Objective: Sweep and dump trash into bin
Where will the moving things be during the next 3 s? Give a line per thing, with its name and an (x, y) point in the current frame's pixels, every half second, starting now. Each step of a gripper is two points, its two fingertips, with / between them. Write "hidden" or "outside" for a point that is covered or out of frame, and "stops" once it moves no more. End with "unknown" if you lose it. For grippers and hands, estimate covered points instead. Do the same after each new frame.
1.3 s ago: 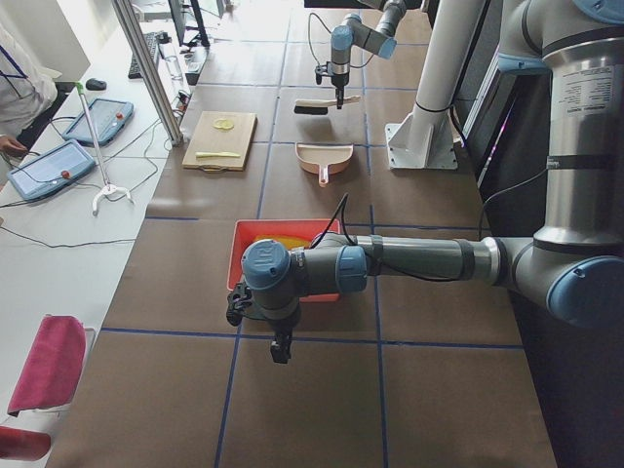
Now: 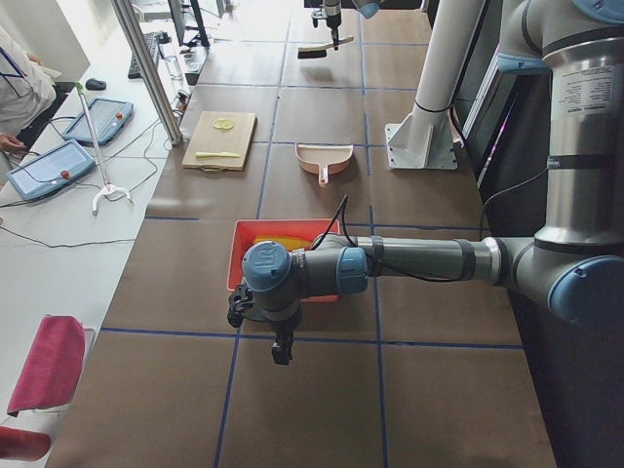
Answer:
robot's right gripper: (336, 54)/(335, 51) (341, 50)/(341, 47) (341, 51)/(341, 46) (337, 47)/(337, 37) (330, 20)/(328, 11) (330, 2)/outside (331, 3)/outside

